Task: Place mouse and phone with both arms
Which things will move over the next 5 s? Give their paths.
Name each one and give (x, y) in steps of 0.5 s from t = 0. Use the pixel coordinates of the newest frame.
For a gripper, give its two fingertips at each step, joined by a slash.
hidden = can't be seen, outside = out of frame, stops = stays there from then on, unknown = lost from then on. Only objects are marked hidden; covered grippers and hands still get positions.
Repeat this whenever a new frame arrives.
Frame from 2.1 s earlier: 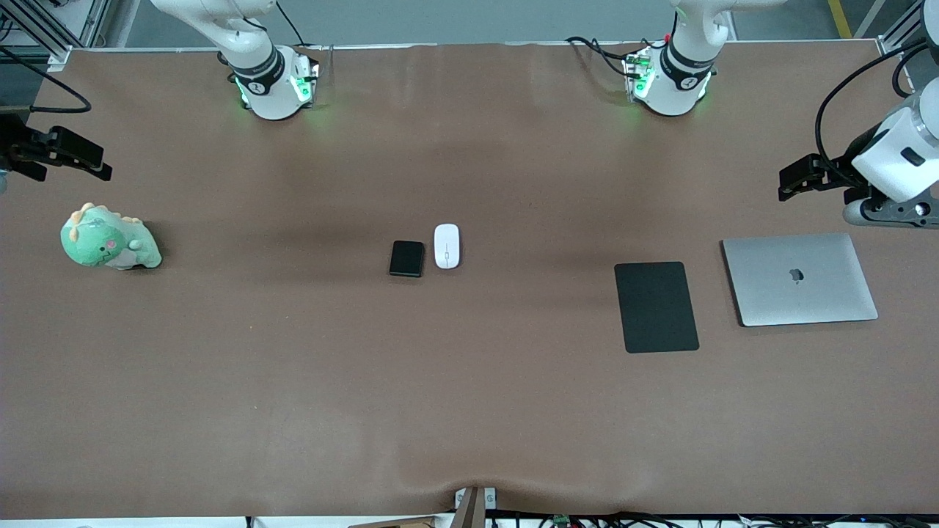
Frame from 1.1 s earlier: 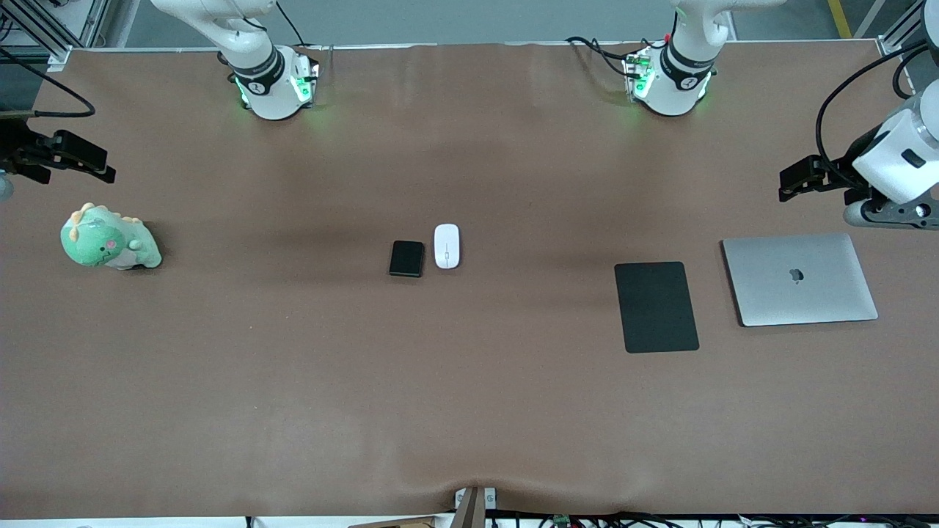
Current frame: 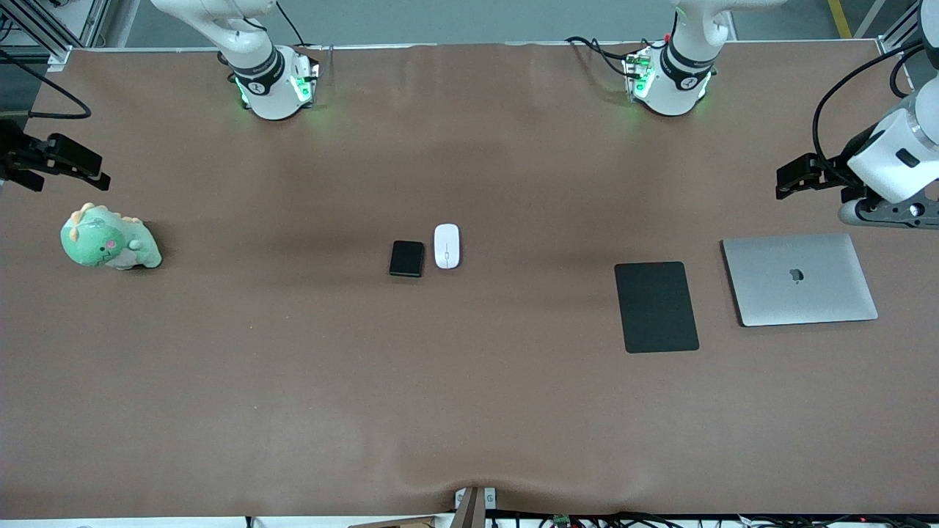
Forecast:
robot's left gripper: (780, 194)/(840, 197) (745, 201)/(804, 208) (670, 214)/(727, 221) (610, 227)/(665, 227) (539, 216)/(590, 213) (469, 204)/(516, 203) (438, 226)/(480, 223) (430, 230)/(470, 226) (428, 246)/(465, 240) stops
robot's right gripper: (45, 186)/(106, 185) (47, 177)/(109, 175) (49, 177)/(110, 176) (73, 194)/(131, 192) (98, 211)/(152, 208) (112, 221)/(165, 218) (114, 220)/(166, 218) (147, 214)/(196, 214) (166, 217)/(215, 217) (178, 215)/(227, 216) (186, 213)/(234, 216)

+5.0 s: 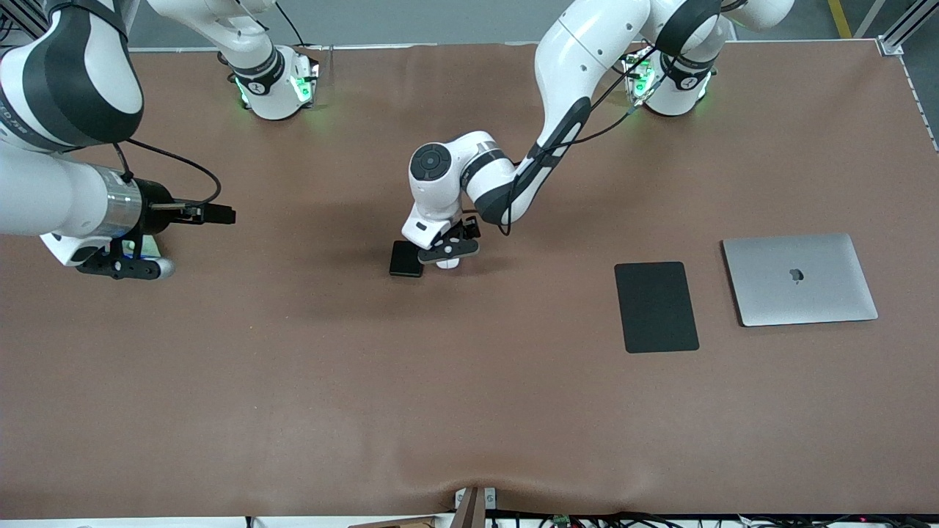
white computer mouse: (446, 245) (446, 245) (446, 245) (450, 248) (463, 258) hidden hidden hidden hidden hidden (692, 296)
robot's left gripper: (429, 249)/(465, 242) (429, 248)/(465, 241) (433, 250)/(468, 244) (438, 251)/(460, 247) (442, 262)/(466, 257) (485, 283)/(512, 274) (561, 296)/(590, 287) (645, 305)/(676, 298) (684, 293)/(715, 289) (682, 292)/(712, 291) (675, 294)/(702, 294)
robot's right gripper: (186, 213)/(234, 216) (217, 221)/(264, 225) (232, 228)/(278, 233) (256, 232)/(301, 237) (273, 232)/(318, 240) (297, 236)/(339, 244) (332, 238)/(373, 247) (367, 249)/(406, 256) (379, 253)/(417, 257) (384, 260)/(422, 262) (388, 262)/(424, 263)

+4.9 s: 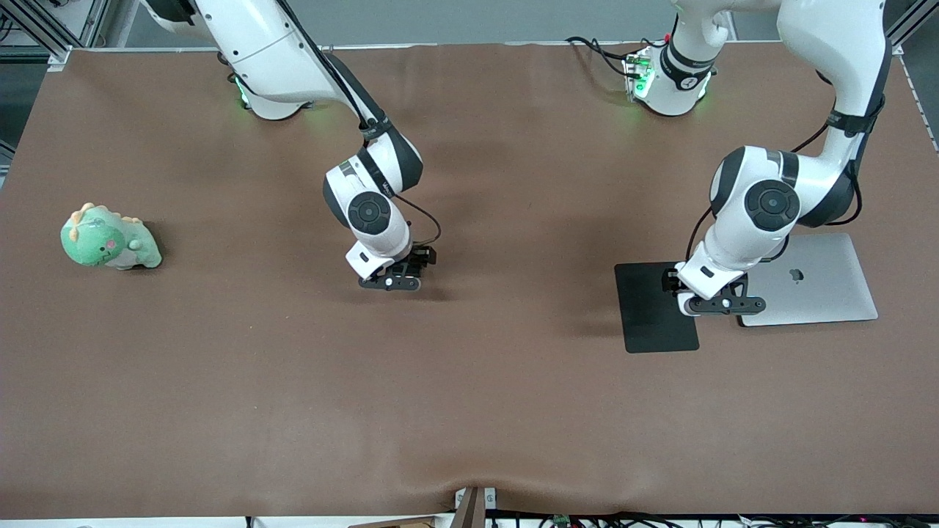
white computer mouse: (695, 295) (675, 301) (664, 302) stops
small black phone: (406, 258) (406, 258) (391, 262) (348, 270) (298, 267) (258, 263) (238, 259) (226, 254) stops
robot's left gripper: (675, 293)/(702, 293) (659, 302)/(684, 303) (649, 306)/(673, 307) (641, 305)/(679, 306) (661, 311)/(703, 312) (686, 297)/(733, 299) (728, 250)/(783, 251) (757, 206)/(819, 207) (796, 177)/(861, 180) (803, 176)/(866, 178) (807, 179)/(869, 178)
robot's right gripper: (388, 261)/(425, 262) (391, 262)/(422, 263) (376, 261)/(407, 264) (332, 266)/(364, 273) (280, 268)/(312, 274) (240, 265)/(271, 267) (226, 260)/(256, 261) (211, 256)/(240, 256) (214, 253)/(243, 253) (206, 252)/(240, 251) (193, 262)/(229, 260)

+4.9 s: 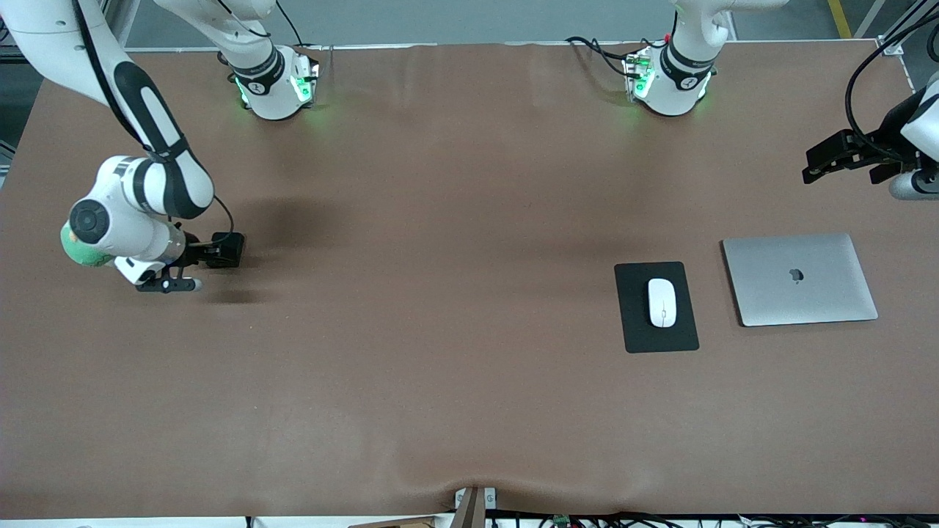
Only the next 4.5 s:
robot's right gripper: (197, 260)/(233, 259) (169, 263)/(208, 260) (160, 264)/(204, 258) (124, 258)/(172, 250) (77, 260)/(134, 250) (47, 211)/(110, 200) (37, 165)/(101, 155) (46, 154)/(108, 150) (29, 156)/(92, 155) (29, 155)/(92, 154)

